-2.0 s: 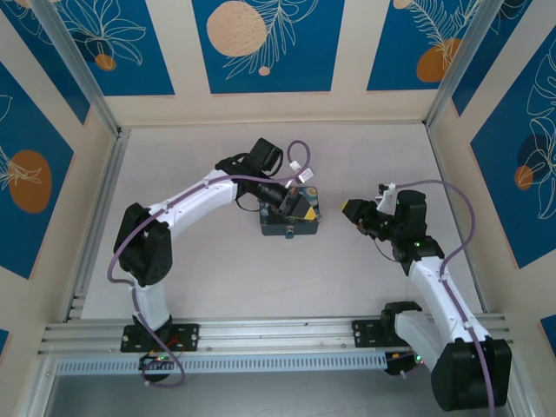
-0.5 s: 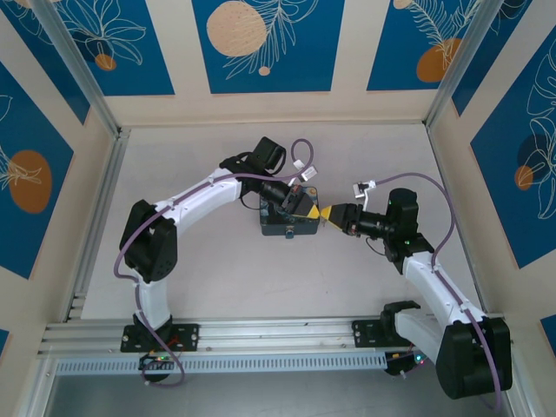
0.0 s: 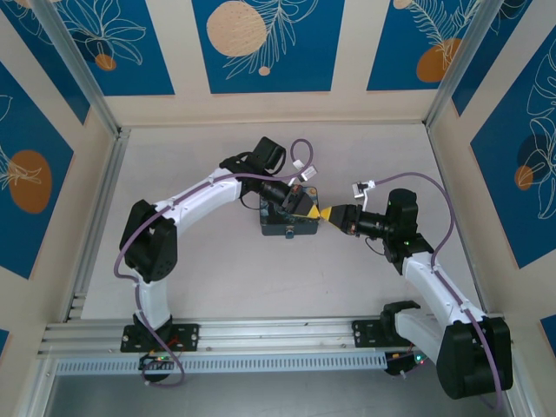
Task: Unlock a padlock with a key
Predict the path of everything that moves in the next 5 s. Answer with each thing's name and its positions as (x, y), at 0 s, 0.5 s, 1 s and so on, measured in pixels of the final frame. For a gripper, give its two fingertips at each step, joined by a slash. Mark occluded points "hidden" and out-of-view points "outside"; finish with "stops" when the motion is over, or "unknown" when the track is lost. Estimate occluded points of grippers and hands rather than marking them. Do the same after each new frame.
blue painted tin box: (289, 211) (289, 211) (289, 211) (289, 211) (289, 211) (289, 211) (291, 209) (295, 205) (296, 201) (297, 199) (299, 199)
small silver key: (321, 218) (321, 218) (320, 219) (320, 220) (325, 210) (308, 208) (308, 208) (310, 207) (309, 204) (311, 201) (314, 201)
robot's left gripper: (316, 217)/(316, 217) (316, 217)/(316, 217) (316, 216)/(316, 216) (294, 202)/(304, 204) (246, 218)/(270, 221) (258, 228)/(282, 231) (271, 230)/(291, 234) (281, 228)/(301, 232) (291, 221)/(311, 226) (300, 220)/(318, 222) (301, 219)/(315, 217)
robot's right gripper: (324, 209)/(325, 210) (324, 210)/(325, 211) (324, 212)/(324, 212) (326, 214)/(327, 214) (330, 205)/(330, 205) (314, 202)/(315, 202) (310, 204)/(311, 204) (314, 202)/(314, 202) (314, 199)/(314, 199) (317, 197)/(317, 198) (318, 197)/(319, 197)

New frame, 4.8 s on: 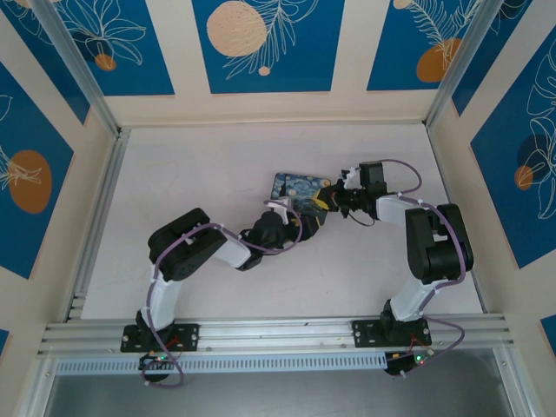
blue painted tin box: (299, 199) (300, 198) (301, 197) (302, 196) (303, 200) (302, 207) (292, 211) (277, 209) stops
small silver key: (314, 201) (314, 200) (314, 200) (315, 200) (321, 187) (320, 229) (308, 256) (294, 231) stops
robot's left gripper: (301, 219)/(317, 218) (302, 218)/(312, 215) (303, 219)/(309, 216) (304, 219)/(306, 218) (305, 222)/(306, 222) (298, 226)/(299, 225) (278, 223)/(278, 222) (274, 226)/(274, 225) (278, 221)/(279, 220) (276, 216)/(277, 215) (274, 211)/(274, 210)
robot's right gripper: (318, 197)/(318, 198) (318, 197)/(319, 197) (319, 197)/(319, 197) (319, 197)/(320, 197) (325, 187)/(325, 187) (328, 226)/(328, 226) (313, 250)/(313, 251) (300, 225)/(300, 226) (306, 225)/(307, 225) (303, 227)/(303, 228) (299, 221)/(299, 222)

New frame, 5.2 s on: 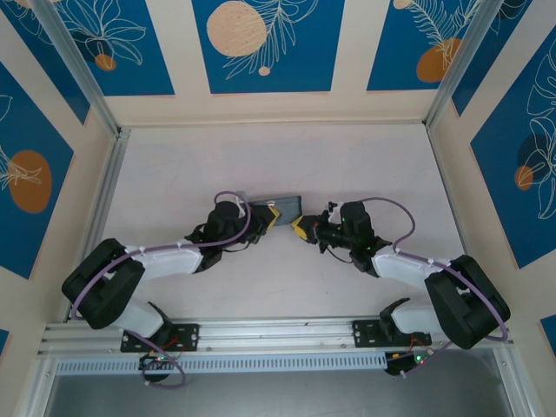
small silver key: (291, 226) (286, 222) (284, 220) stops

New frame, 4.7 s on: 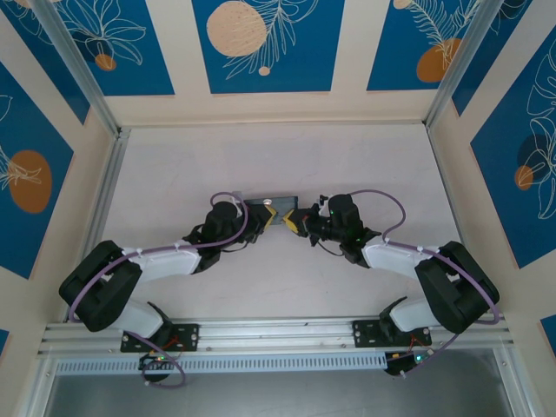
blue painted tin box: (270, 211) (270, 211) (269, 210) (265, 208) (262, 206) (262, 205) (261, 203) (261, 204) (260, 204) (257, 203) (256, 201)
small blue padlock: (270, 215) (270, 215) (270, 214) (267, 212) (264, 211) (265, 211) (265, 210) (264, 210) stops
small silver key: (281, 220) (280, 219) (279, 217) (276, 215) (275, 212) (275, 210) (276, 208) (275, 209) (273, 210) (270, 209) (268, 206)
robot's left gripper: (270, 210)/(271, 209) (270, 209)/(270, 209) (270, 209)/(270, 208) (267, 206)/(268, 205) (265, 205)/(265, 204) (265, 204)/(265, 203) (266, 205)/(266, 204) (263, 207)/(264, 206) (264, 206)/(264, 205) stops
robot's right gripper: (289, 214)/(290, 214) (289, 213)/(289, 214) (288, 212)/(288, 213) (285, 209)/(285, 210) (281, 207)/(282, 208) (281, 204)/(282, 204) (282, 201)/(282, 201) (281, 207)/(281, 207) (281, 208)/(281, 208) (277, 204)/(277, 204) (275, 200)/(275, 200)

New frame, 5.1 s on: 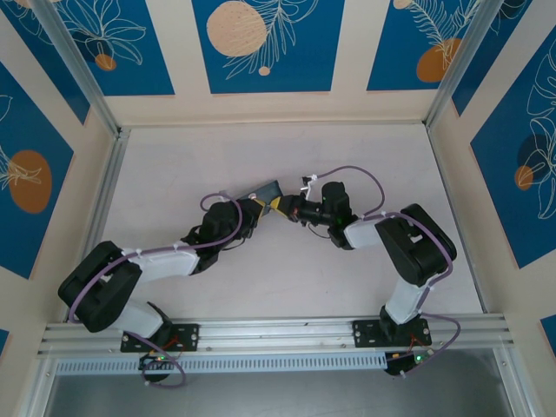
blue painted tin box: (256, 201) (255, 199) (262, 202) (269, 204) (276, 205) (279, 207) (279, 207) (280, 207) (281, 207) (290, 212) (295, 215)
small blue padlock: (261, 207) (261, 206) (267, 211) (273, 216) (278, 222) (281, 222) (281, 221) (281, 220) (282, 222) (287, 235) (290, 241)
small silver key: (268, 206) (265, 204) (273, 211) (281, 218) (285, 225) (287, 226) (287, 225) (288, 224) (289, 225) (291, 241) (292, 247)
robot's left gripper: (261, 203)/(261, 202) (260, 201)/(260, 200) (266, 206)/(266, 205) (273, 211)/(273, 210) (278, 217)/(278, 216) (281, 218)/(281, 217) (283, 216)/(283, 216) (283, 216)/(283, 216) (283, 216)/(283, 215) (286, 231)/(287, 231) (277, 242)/(291, 237)
robot's right gripper: (275, 200)/(275, 200) (271, 198)/(271, 198) (268, 195)/(274, 203) (287, 200)/(301, 211) (295, 223)/(308, 221) (297, 225)/(310, 219) (295, 228)/(306, 222) (296, 223)/(300, 221) (293, 223)/(304, 219) (303, 234)/(319, 235) (299, 237)/(314, 242)

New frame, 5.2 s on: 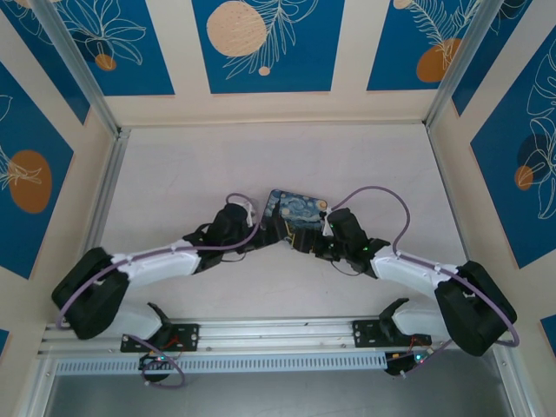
blue painted tin box: (295, 215) (286, 207) (288, 207) (288, 207) (288, 207) (288, 207) (288, 206) (287, 206) (286, 205) stops
robot's left gripper: (265, 232)/(285, 225) (251, 225)/(277, 219) (246, 212)/(274, 207) (241, 209)/(270, 203) (237, 208)/(266, 202) (234, 206)/(264, 201) (244, 204)/(273, 201) (244, 204)/(273, 201) (242, 205)/(271, 202) stops
robot's right gripper: (299, 237)/(315, 243) (299, 211)/(314, 217) (302, 227)/(313, 230) (293, 233)/(303, 234) (298, 232)/(300, 232) (306, 229)/(315, 230) (305, 234)/(313, 236) (300, 230)/(307, 231) (299, 229)/(302, 230) (296, 231)/(302, 232) (294, 232)/(297, 232)

